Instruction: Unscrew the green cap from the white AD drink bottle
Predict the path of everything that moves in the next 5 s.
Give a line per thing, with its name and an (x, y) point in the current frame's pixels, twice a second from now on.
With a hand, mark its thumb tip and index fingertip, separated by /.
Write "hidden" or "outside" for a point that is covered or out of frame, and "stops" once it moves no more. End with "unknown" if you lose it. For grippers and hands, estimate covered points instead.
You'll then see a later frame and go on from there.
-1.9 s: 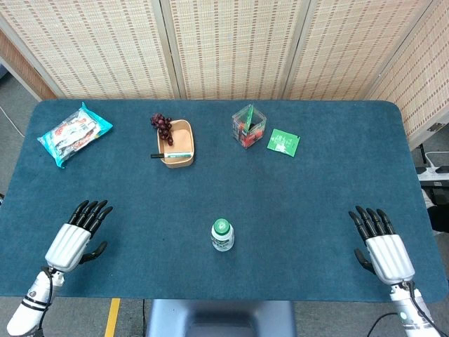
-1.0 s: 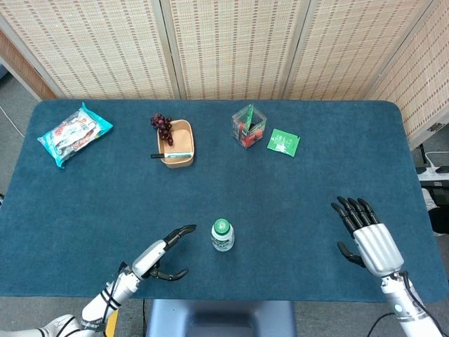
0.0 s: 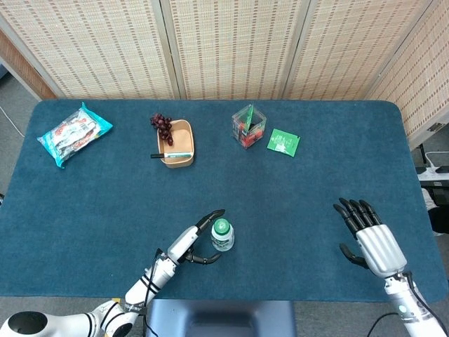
green bottle cap: (222, 226) (227, 226) (226, 227) (223, 225) (225, 223) (227, 224) (228, 226) (231, 226) stops
left robot hand: (221, 254)/(225, 210) (230, 251)/(233, 210) (232, 248)/(230, 211) (231, 244)/(226, 213) (231, 242)/(223, 214) (232, 244)/(223, 214) stops
right robot hand: (340, 244)/(334, 204) (341, 243)/(335, 204) (337, 243)/(329, 204) (306, 239)/(291, 208) (267, 236)/(248, 210) (250, 238)/(231, 212) (245, 242)/(224, 216) (243, 243)/(221, 216) (249, 237)/(225, 209) (249, 242)/(226, 214) (248, 251)/(223, 223)

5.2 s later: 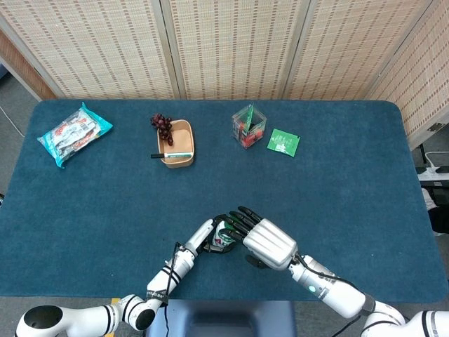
green bottle cap: (232, 224) (231, 224) (230, 226) (232, 230) (232, 230) (236, 231) stops
right robot hand: (246, 257)/(220, 231) (255, 241)/(233, 213) (254, 243)/(231, 215) (248, 253)/(222, 226) (248, 251)/(224, 225) (251, 239)/(232, 216) (247, 242)/(231, 222) (246, 245)/(229, 224) (249, 241)/(231, 217) (247, 247)/(229, 223) (244, 240)/(228, 218)

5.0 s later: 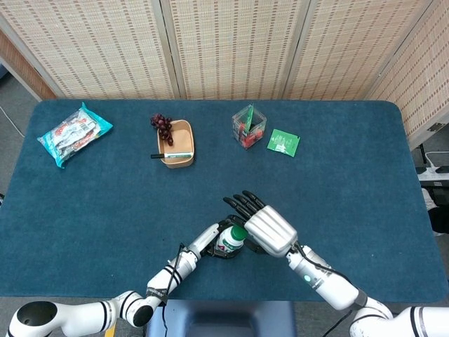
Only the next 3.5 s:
white AD drink bottle: (230, 240) (229, 240) (230, 240) (229, 238) (223, 232) (217, 232) (210, 229) (200, 227)
green bottle cap: (239, 232) (236, 232) (232, 242) (204, 286) (187, 310) hidden hidden hidden
left robot hand: (238, 251)/(232, 220) (237, 251)/(231, 220) (237, 252)/(231, 221) (236, 250)/(228, 221) (232, 243)/(223, 217) (229, 240)/(230, 204) (210, 239)/(220, 198) (192, 238)/(206, 197)
right robot hand: (244, 240)/(228, 218) (239, 240)/(224, 220) (242, 240)/(227, 217) (248, 235)/(232, 210) (264, 228)/(243, 192) (267, 229)/(247, 192) (269, 230)/(249, 193) (271, 232)/(251, 195)

